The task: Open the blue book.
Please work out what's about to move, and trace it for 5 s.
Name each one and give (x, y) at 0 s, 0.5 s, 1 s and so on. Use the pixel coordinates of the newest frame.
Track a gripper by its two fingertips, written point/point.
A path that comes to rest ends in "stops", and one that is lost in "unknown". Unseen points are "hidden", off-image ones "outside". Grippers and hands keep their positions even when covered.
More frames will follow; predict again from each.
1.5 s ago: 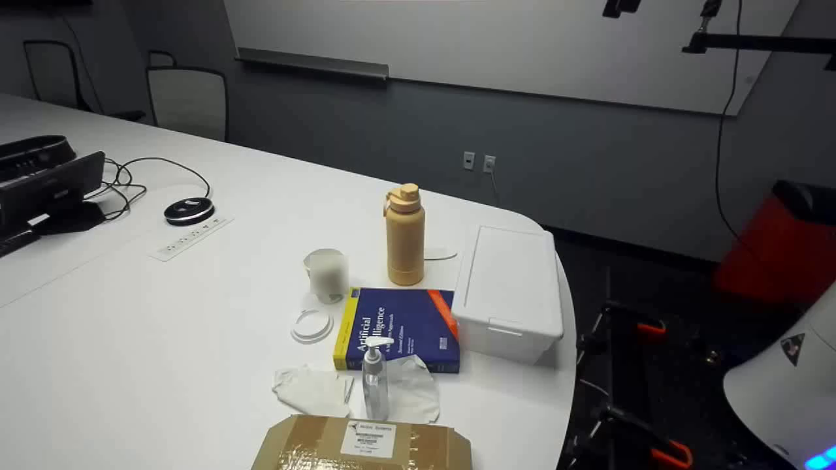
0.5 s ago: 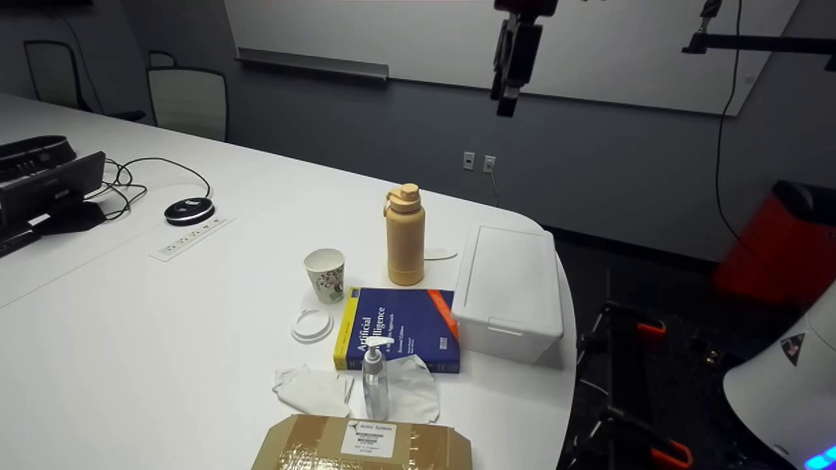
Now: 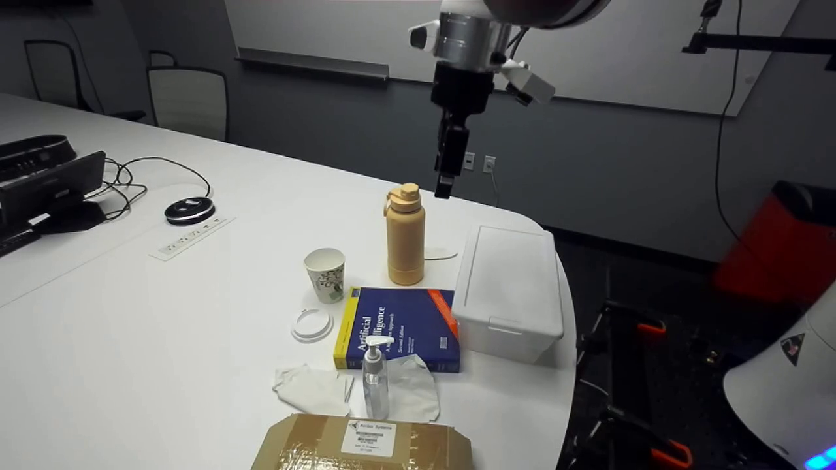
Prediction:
gripper: (439, 170)/(441, 195) (436, 211)/(437, 234) (437, 215)/(437, 238) (432, 231)/(430, 252) (419, 257)/(415, 279) (409, 275)/(407, 299) (406, 285)/(404, 311) (400, 286)/(399, 312) (394, 286)/(392, 313) (391, 288)/(389, 314) (386, 289)/(383, 315)

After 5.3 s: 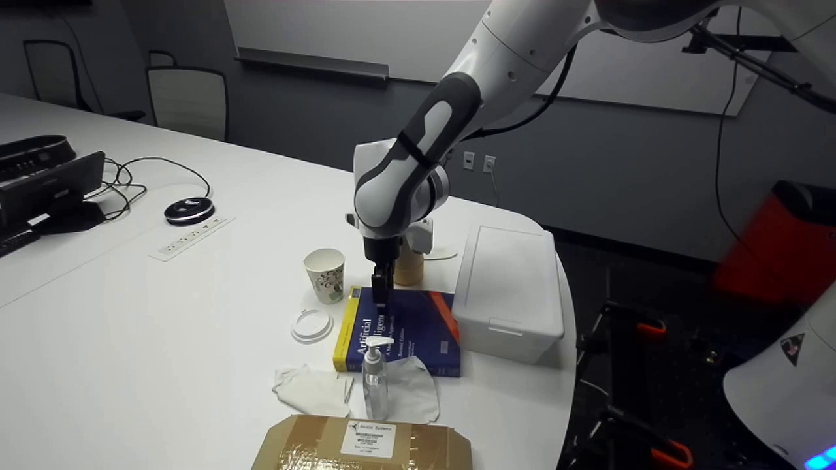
gripper: (389, 289)/(384, 313) (389, 288)/(383, 309) (385, 291)/(378, 310) (384, 297)/(376, 313) (384, 296)/(379, 310) (384, 299)/(382, 306) (377, 306)/(377, 307) (368, 319)/(369, 319) (364, 333)/(366, 332) (363, 338)/(365, 337) (360, 339)/(363, 340)

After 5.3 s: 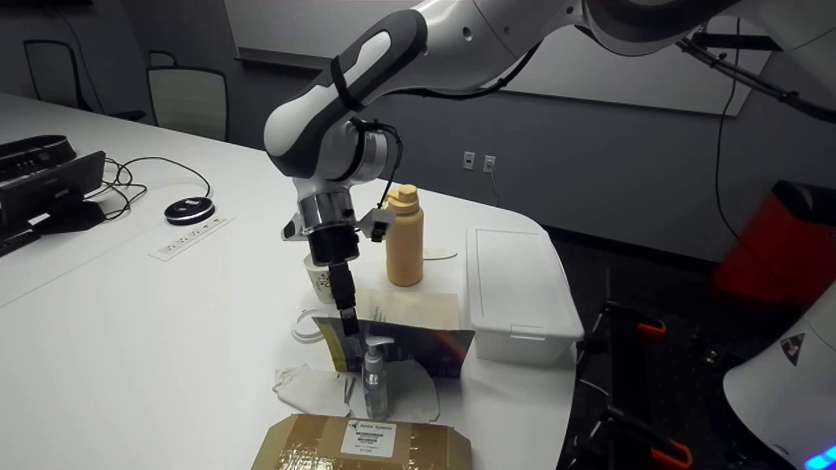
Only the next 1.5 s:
gripper: (351, 331)/(353, 336) (332, 300)/(334, 312) (327, 261)/(325, 283) (338, 245)/(335, 272)

